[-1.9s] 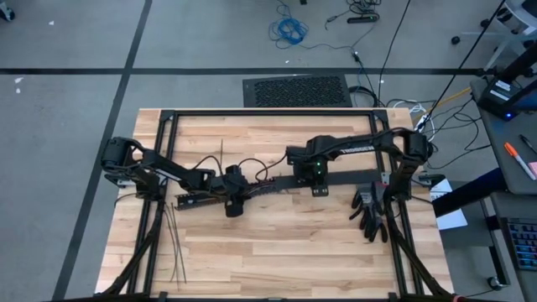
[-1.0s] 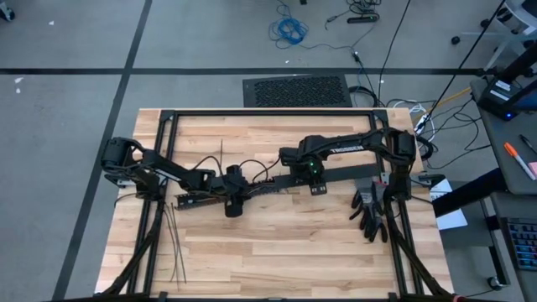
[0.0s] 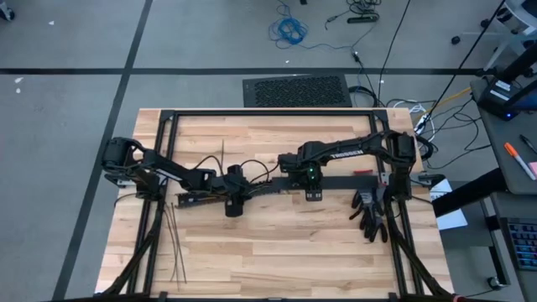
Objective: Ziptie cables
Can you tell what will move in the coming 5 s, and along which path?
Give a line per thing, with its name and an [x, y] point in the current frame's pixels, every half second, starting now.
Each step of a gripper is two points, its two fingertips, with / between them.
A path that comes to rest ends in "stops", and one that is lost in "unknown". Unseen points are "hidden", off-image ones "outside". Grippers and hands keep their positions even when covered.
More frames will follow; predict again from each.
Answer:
long black duct cover: [325, 183] [325, 180] [326, 180] [325, 182] [321, 184] [320, 191] [321, 195] stops
robot's left gripper: [250, 188]/[250, 200] [250, 188]/[250, 201] [250, 188]/[250, 201] [250, 187]/[250, 200] [250, 187]/[251, 200] [250, 187]/[250, 200] [250, 187]/[251, 200] [254, 188]/[254, 206] [262, 170]/[264, 190] stops
robot's right gripper: [313, 190]/[313, 179] [315, 190]/[313, 181] [316, 191]/[314, 183] [315, 190]/[314, 185] [314, 188]/[314, 186] [297, 175]/[296, 166] [307, 174]/[310, 167] [311, 175]/[316, 169] [315, 168]/[321, 162] [324, 197]/[326, 189] [325, 203]/[325, 195]

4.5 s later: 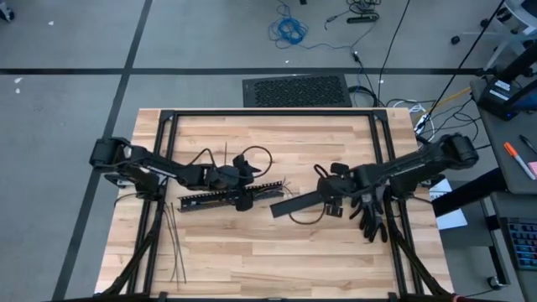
long black duct cover: [321, 195] [319, 197] [318, 199] [317, 201] [316, 200] [315, 198] [315, 198] [314, 195] [310, 183] [309, 168] [313, 160]
robot's left gripper: [261, 172]/[264, 191] [261, 172]/[264, 191] [262, 172]/[265, 191] [261, 172]/[265, 191] [263, 180]/[264, 200] [266, 191]/[267, 212] [268, 201]/[268, 218] [269, 205]/[268, 213] [269, 206]/[269, 207] [274, 178]/[274, 179] [278, 171]/[278, 171]
robot's right gripper: [324, 197]/[326, 189] [325, 203]/[325, 195] [324, 202]/[324, 202] [325, 205]/[325, 205] [325, 206]/[325, 206] [324, 202]/[324, 202] [322, 202]/[322, 202] [321, 202]/[321, 202] [317, 198]/[317, 198] [313, 153]/[313, 150] [307, 175]/[309, 163]

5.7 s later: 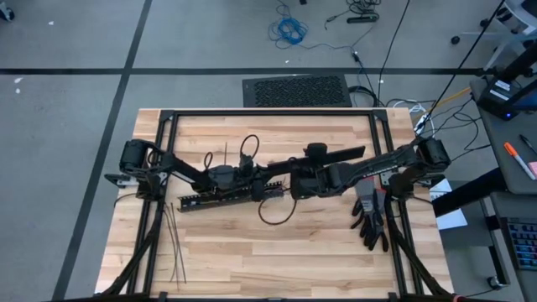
robot's left gripper: [279, 171]/[279, 171] [279, 171]/[280, 171] [280, 171]/[280, 171] [280, 177]/[281, 183] [280, 176]/[280, 179] [280, 171]/[280, 171] [280, 163]/[280, 163] stops
robot's right gripper: [300, 168]/[304, 150] [296, 167]/[301, 150] [296, 165]/[298, 153] [302, 163]/[302, 154] [302, 156]/[302, 153] [305, 150]/[306, 146] [311, 182]/[312, 180] [314, 174]/[314, 174] [311, 169]/[312, 168] [304, 166]/[309, 148] [302, 158]/[306, 144]

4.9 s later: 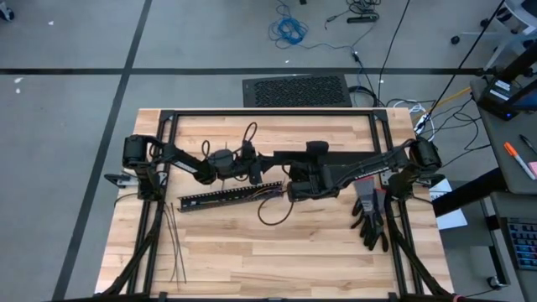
long black duct cover: [324, 159] [324, 159] [325, 159] [324, 164] [323, 173] [322, 178] [323, 178] [323, 180] [324, 183] [326, 173] [323, 159]
robot's left gripper: [280, 160]/[280, 160] [280, 160]/[280, 160] [280, 163]/[281, 165] [279, 166]/[277, 174] [278, 179]/[276, 187] [267, 177]/[266, 186] [266, 181]/[266, 190] [266, 183]/[266, 191] [265, 180]/[266, 189] [264, 177]/[266, 185] [270, 166]/[272, 174]
robot's right gripper: [302, 158]/[307, 142] [303, 158]/[305, 148] [304, 162]/[305, 151] [305, 162]/[306, 152] [306, 176]/[306, 167] [309, 174]/[309, 171] [307, 184]/[306, 177] [306, 184]/[304, 173] [307, 181]/[307, 180] [310, 171]/[310, 171] [310, 157]/[310, 157]

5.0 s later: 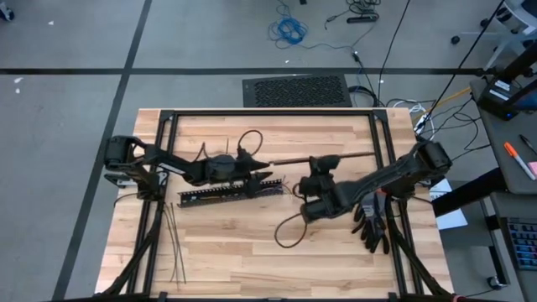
long black duct cover: [323, 159] [321, 157] [319, 158] [319, 159] [318, 160] [318, 161] [318, 161] [319, 174] [319, 182] stops
robot's left gripper: [270, 166]/[272, 174] [266, 166]/[266, 173] [275, 169]/[274, 176] [273, 170]/[274, 179] [269, 160]/[271, 169] [275, 159]/[277, 168] [275, 164]/[276, 167] [276, 174]/[276, 174] [277, 190]/[277, 190] [277, 194]/[277, 194] [278, 195]/[278, 195]
robot's right gripper: [310, 157]/[310, 157] [314, 154]/[314, 154] [309, 159]/[309, 159] [309, 160]/[309, 160] [307, 161]/[307, 161] [307, 162]/[307, 162] [307, 162]/[307, 162] [296, 175]/[297, 171] [304, 200]/[303, 187] [299, 200]/[297, 184] [296, 197]/[294, 180]

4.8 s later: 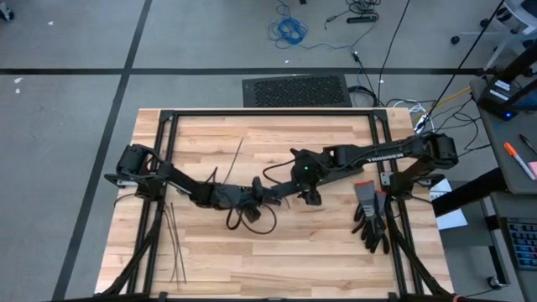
long black duct cover: [318, 180] [318, 180] [317, 179] [318, 180] [319, 182] [320, 183] [327, 175] [321, 169] [318, 168] [325, 173] [330, 177]
robot's left gripper: [277, 194]/[277, 194] [278, 194]/[278, 194] [277, 193]/[277, 193] [278, 194]/[278, 194] [278, 193]/[278, 193] [278, 191]/[278, 191] [271, 173]/[273, 177] [259, 182]/[260, 191] [246, 183]/[248, 192] [245, 189]/[246, 198] [250, 197]/[249, 210]
robot's right gripper: [297, 197]/[295, 181] [292, 192]/[291, 175] [298, 195]/[296, 178] [297, 198]/[294, 178] [299, 196]/[297, 182] [299, 194]/[297, 183] [300, 185]/[300, 174] [298, 174]/[299, 163] [298, 168]/[299, 156] [303, 176]/[304, 165] [304, 184]/[304, 173]

